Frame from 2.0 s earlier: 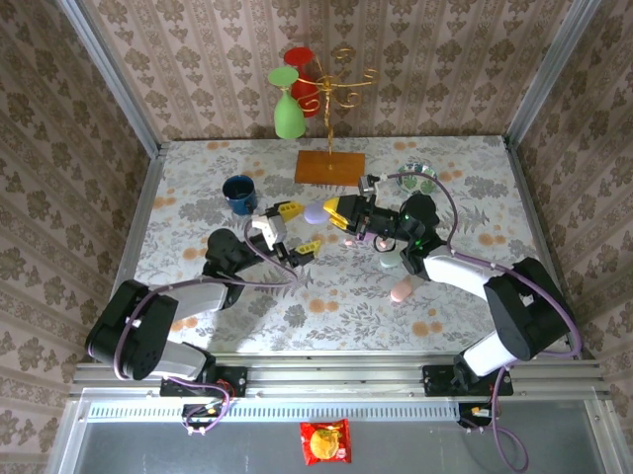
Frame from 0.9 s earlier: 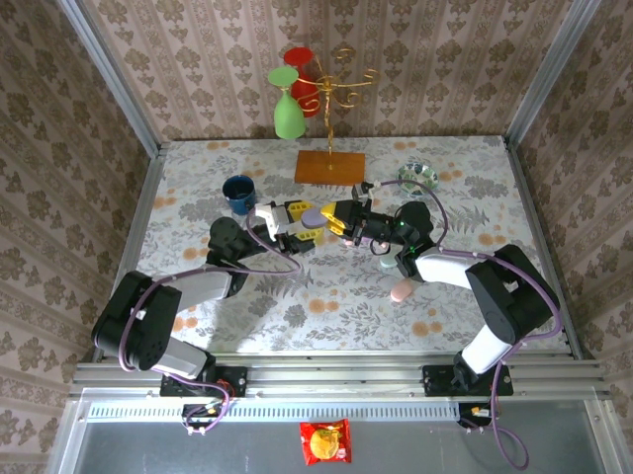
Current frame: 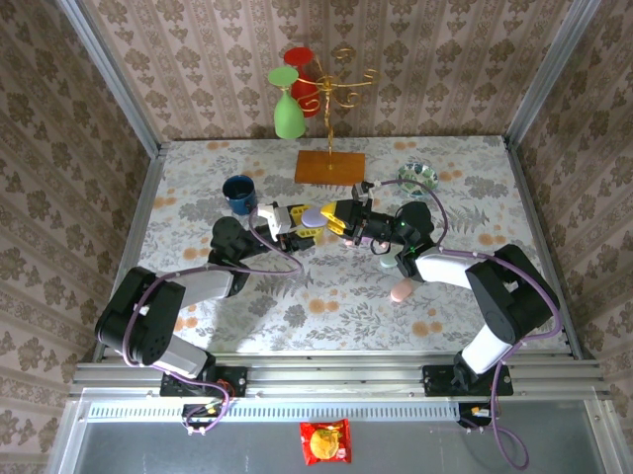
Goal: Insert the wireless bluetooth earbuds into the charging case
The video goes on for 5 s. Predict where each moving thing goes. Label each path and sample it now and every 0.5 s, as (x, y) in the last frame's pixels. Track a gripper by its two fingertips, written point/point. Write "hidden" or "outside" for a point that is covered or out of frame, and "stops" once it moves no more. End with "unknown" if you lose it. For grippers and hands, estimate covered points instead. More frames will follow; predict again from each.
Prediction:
lavender charging case: (315, 217) (315, 217) (314, 218) (315, 223) (313, 233) (312, 237) (311, 240) (313, 242) (315, 244) stops
robot's left gripper: (319, 214)/(323, 227) (319, 213)/(324, 229) (319, 214)/(323, 228) (320, 217)/(324, 230) (319, 231)/(321, 243) (318, 235)/(320, 247) (318, 243)/(319, 255) (321, 251)/(320, 264) (322, 249)/(321, 262) (324, 242)/(322, 264) (325, 242)/(324, 261)
robot's right gripper: (322, 211)/(321, 215) (322, 211)/(321, 216) (322, 211)/(321, 216) (326, 209)/(327, 221) (323, 236)/(340, 221) (319, 242)/(338, 222) (320, 230)/(341, 212) (316, 241)/(323, 229) (318, 238)/(319, 235) (325, 230)/(326, 228) (322, 232)/(323, 229)

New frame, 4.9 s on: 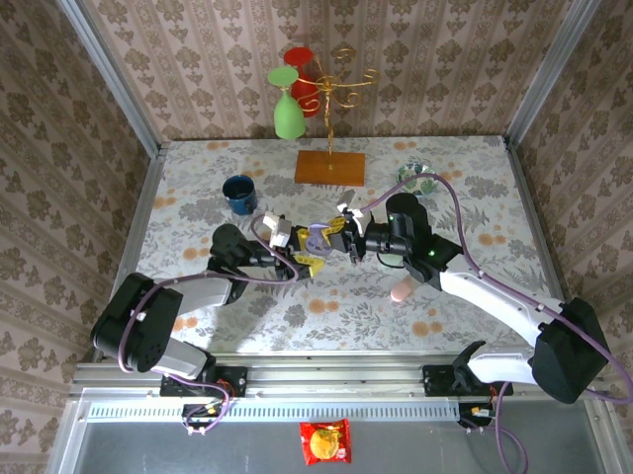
lavender charging case: (318, 240) (318, 241) (317, 239) (311, 231) (293, 216) (282, 207) stops
robot's left gripper: (325, 242)/(324, 261) (325, 245)/(324, 259) (325, 246)/(324, 259) (314, 231)/(315, 245) (293, 212)/(298, 224) (286, 210)/(292, 222) stops
robot's right gripper: (323, 231)/(324, 229) (322, 233)/(323, 230) (320, 236)/(326, 225) (328, 232)/(341, 215) (333, 227)/(350, 221) (306, 221)/(323, 220) (292, 226)/(307, 226) (293, 236)/(308, 235) (298, 247)/(313, 246) (298, 251)/(312, 250) (293, 236)/(306, 235)

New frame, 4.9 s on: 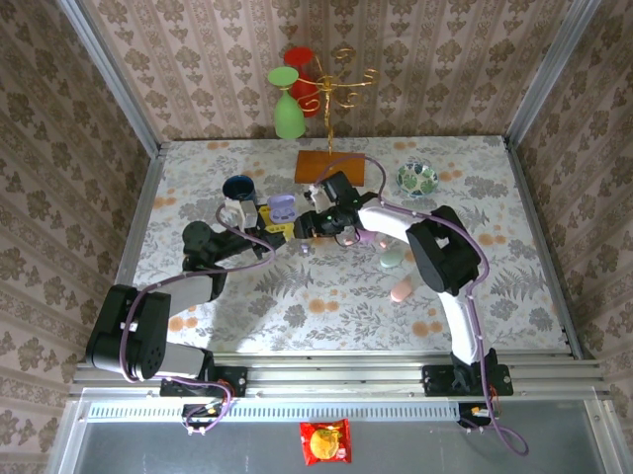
lavender charging case: (282, 208) (282, 208) (282, 208) (282, 208) (282, 208) (284, 208) (285, 209) (292, 217) (301, 228) stops
robot's left gripper: (287, 211)/(292, 223) (287, 211)/(292, 223) (287, 212)/(293, 224) (288, 212)/(293, 224) (287, 211)/(293, 224) (288, 212)/(294, 224) (289, 211)/(295, 223) (298, 220)/(303, 232) (306, 231)/(309, 243) stops
robot's right gripper: (294, 234)/(307, 233) (293, 243)/(305, 242) (297, 248)/(304, 247) (299, 251)/(304, 250) (308, 249)/(313, 248) (341, 247)/(347, 246) (356, 253)/(362, 251) (350, 237)/(355, 235) (322, 225)/(327, 221) (309, 227)/(313, 223) (308, 231)/(311, 227)

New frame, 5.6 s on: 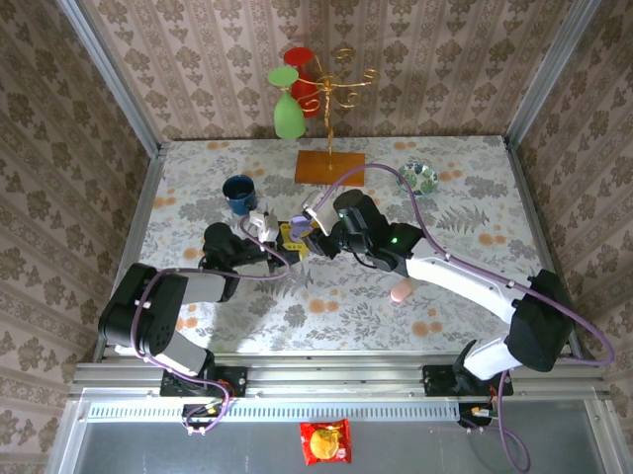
lavender charging case: (302, 229) (292, 218) (285, 211) (282, 211) (280, 212) (280, 212) (281, 213) (281, 213) (281, 213) (288, 214) (296, 215)
lavender earbud: (302, 234) (294, 223) (288, 216) (285, 216) (284, 216) (284, 217) (285, 218) (285, 218) (285, 218) hidden hidden
robot's left gripper: (307, 232)/(310, 245) (300, 225)/(304, 237) (284, 209)/(291, 221) (284, 212)/(291, 224) (284, 213)/(291, 225) (285, 214)/(291, 226) (285, 214)/(291, 227) (285, 215)/(291, 227) (284, 215)/(291, 227) (286, 215)/(294, 226) (298, 220)/(307, 231)
robot's right gripper: (304, 235)/(312, 226) (324, 218)/(337, 210) (315, 216)/(328, 214) (282, 217)/(294, 215) (269, 223)/(281, 220) (274, 228)/(283, 225) (277, 230)/(284, 227) (280, 229)/(284, 228) (289, 234)/(292, 233) (316, 237)/(320, 237) (325, 214)/(329, 213)

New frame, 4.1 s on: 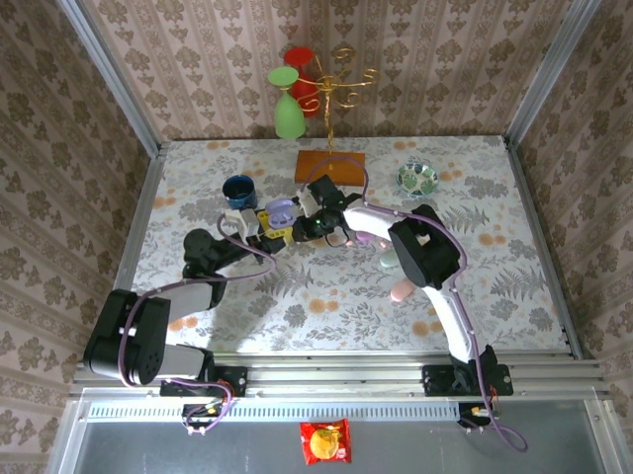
lavender charging case: (281, 213) (289, 214) (298, 215) (304, 215) (306, 213) (303, 213) (295, 213) (295, 217) (296, 213) (296, 210) (300, 207)
lavender earbud: (285, 218) hidden hidden hidden hidden hidden (299, 216) hidden hidden hidden hidden
robot's left gripper: (284, 215)/(291, 227) (288, 216)/(296, 227) (300, 219)/(309, 230) (306, 215)/(315, 226) (307, 213)/(316, 223) (306, 212)/(315, 222) (297, 215)/(306, 227) (296, 217)/(305, 229) (292, 210)/(302, 220) (301, 207)/(309, 217) (302, 205)/(312, 216)
robot's right gripper: (293, 236)/(296, 235) (320, 232)/(324, 231) (320, 215)/(325, 214) (302, 210)/(306, 209) (297, 213)/(301, 212) (295, 214)/(306, 210) (299, 204)/(309, 200) (292, 203)/(303, 199) (307, 207)/(326, 204) (301, 202)/(308, 211) (303, 204)/(305, 208)

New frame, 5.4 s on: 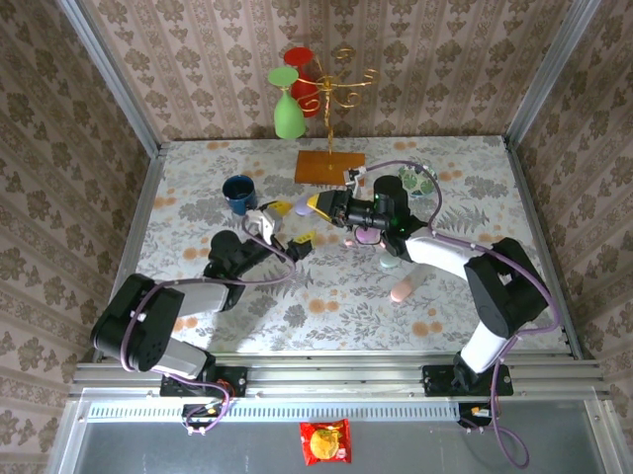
lavender charging case: (306, 205) (307, 220) (309, 231) stops
robot's left gripper: (293, 206)/(314, 230) (286, 232)/(310, 256) (290, 241)/(315, 264) (309, 250)/(332, 276) (366, 263)/(387, 291) (358, 265)/(378, 293) (329, 262)/(351, 288) (326, 260)/(348, 286) (310, 258)/(334, 281) (305, 254)/(330, 276) (303, 252)/(328, 274)
robot's right gripper: (310, 201)/(313, 205) (309, 212)/(314, 215) (308, 224)/(315, 227) (324, 208)/(341, 212) (398, 210)/(416, 217) (418, 253)/(440, 263) (398, 282)/(421, 291) (383, 276)/(404, 284) (373, 283)/(399, 283) (381, 297)/(402, 293) (383, 298)/(398, 295)

